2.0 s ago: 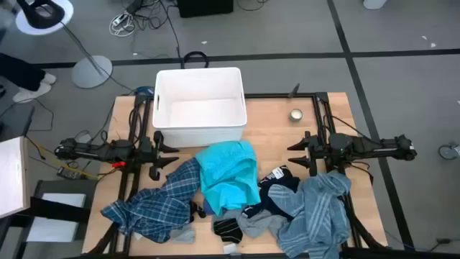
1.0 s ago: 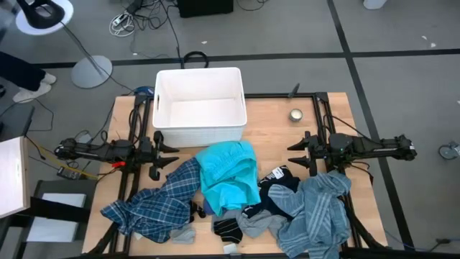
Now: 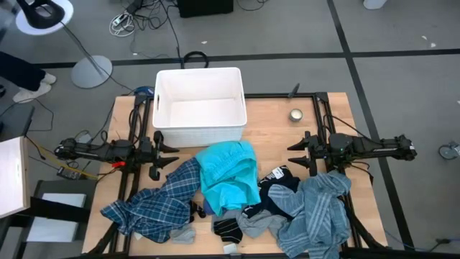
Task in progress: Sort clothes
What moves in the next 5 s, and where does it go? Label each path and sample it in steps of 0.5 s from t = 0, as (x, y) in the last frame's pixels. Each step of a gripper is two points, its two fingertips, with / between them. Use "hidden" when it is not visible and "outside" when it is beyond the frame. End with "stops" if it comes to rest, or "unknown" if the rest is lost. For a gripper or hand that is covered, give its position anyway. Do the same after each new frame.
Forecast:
robot's left gripper: (180, 151)/(179, 158) (180, 151)/(179, 158) (180, 151)/(179, 158) (180, 151)/(179, 158) (180, 151)/(179, 158) (179, 150)/(178, 157) (168, 141)/(164, 145) (166, 154)/(161, 158) (187, 152)/(186, 159) (217, 168)/(217, 175) (224, 175)/(226, 181)

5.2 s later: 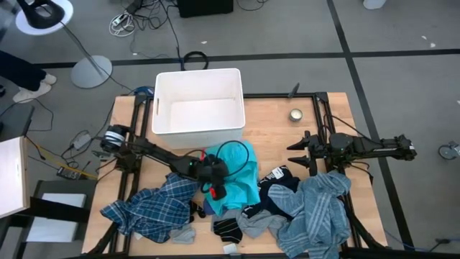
turquoise shorts: (229, 176) (230, 178) (235, 184) (237, 188) (236, 189) (236, 189) (235, 188) (231, 184) (229, 171) (228, 126) (215, 75)
robot's left gripper: (224, 178)/(225, 182) (228, 172)/(228, 172) (226, 103)/(226, 103) (203, 51)/(203, 51) (234, 117)/(235, 123) (244, 160)/(244, 173) (252, 181)/(252, 192) (240, 178)/(241, 179) (235, 159)/(235, 159) (223, 78)/(223, 78) (196, 5)/(196, 5)

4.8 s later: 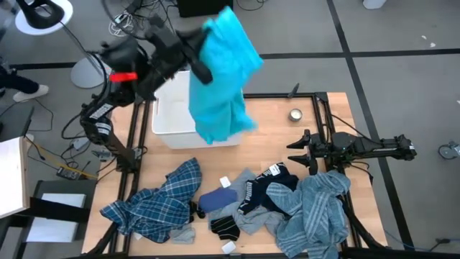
turquoise shorts: (221, 78) (206, 70) (203, 89) (200, 108) (199, 114) stops
robot's left gripper: (208, 25)/(208, 25) (184, 9)/(184, 9) (194, 72)/(194, 72) (207, 105)/(207, 105) (196, 106)/(198, 109) (190, 94)/(194, 101) (162, 119)/(165, 125) (159, 150)/(162, 156) (167, 175)/(170, 182) (171, 192)/(174, 199) (183, 200)/(184, 200)

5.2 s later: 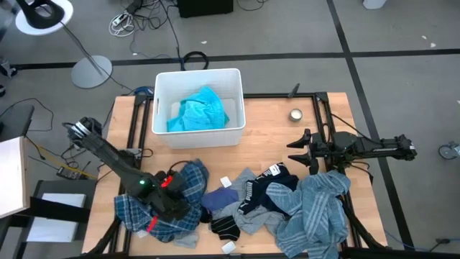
blue plaid boxer shorts: (165, 205) (191, 160) (197, 91) (183, 83) (192, 104) (196, 108) stops
robot's left gripper: (184, 194)/(184, 195) (195, 155)/(195, 155) (196, 68)/(196, 68) (194, 73)/(194, 73) (198, 97)/(199, 100) (198, 96)/(201, 101) (193, 108)/(196, 112) (204, 144)/(207, 149) (214, 156)/(217, 161) (207, 166)/(209, 171) (188, 178)/(189, 182)
robot's right gripper: (288, 156)/(286, 146) (288, 156)/(286, 146) (288, 156)/(286, 146) (288, 156)/(286, 146) (288, 156)/(286, 146) (288, 156)/(286, 146) (288, 156)/(286, 146) (288, 153)/(287, 144) (295, 145)/(294, 133) (273, 167)/(270, 155) (253, 188)/(254, 177)

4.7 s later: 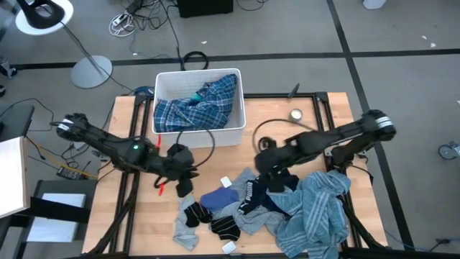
navy underwear with lettered waistband: (268, 189) (268, 189) (269, 190) (264, 169) (252, 150) (234, 132) (216, 114) (208, 112) (211, 113) stops
robot's left gripper: (197, 170)/(199, 174) (187, 183)/(188, 188) (194, 197)/(194, 202) (197, 202)/(197, 207) (202, 206)/(202, 211) (203, 205)/(203, 210) (203, 205)/(203, 210) (204, 206)/(204, 210) (204, 206)/(204, 211) stops
robot's right gripper: (260, 178)/(258, 166) (253, 191)/(255, 181) (257, 186)/(257, 186) (256, 148)/(256, 147) (241, 98)/(242, 98) (218, 32)/(218, 32) (204, 50)/(204, 50) (209, 108)/(210, 106) (207, 122)/(217, 119) (211, 101)/(219, 96) (263, 90)/(266, 81)

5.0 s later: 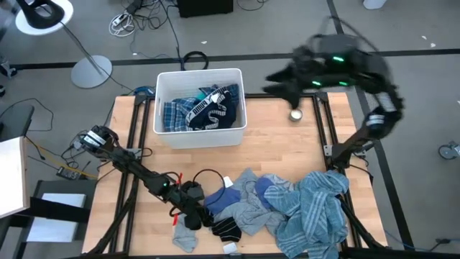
black striped sock: (199, 216) (196, 206) (203, 153) (203, 111) (201, 108) (201, 116) stops
purple-blue sock: (221, 199) (221, 199) (221, 199) (221, 199) (221, 199) (221, 198) (221, 195) (226, 175) (230, 141) (220, 108) (209, 89)
robot's left gripper: (203, 210)/(203, 210) (198, 200)/(198, 200) (203, 157)/(203, 157) (196, 92)/(197, 92) (190, 84)/(194, 89) (177, 103)/(181, 109) (170, 136)/(173, 141) (178, 156)/(179, 162) (186, 181)/(187, 188) (190, 205)/(190, 212) (194, 216)/(194, 223)
robot's right gripper: (263, 90)/(266, 81) (304, 114)/(309, 103) (279, 159)/(283, 147) (254, 188)/(256, 176) (234, 201)/(234, 188) (213, 206)/(212, 195) (209, 204)/(209, 200) (220, 175)/(220, 175) (228, 136)/(228, 136) (220, 95)/(220, 94) (204, 80)/(204, 79)

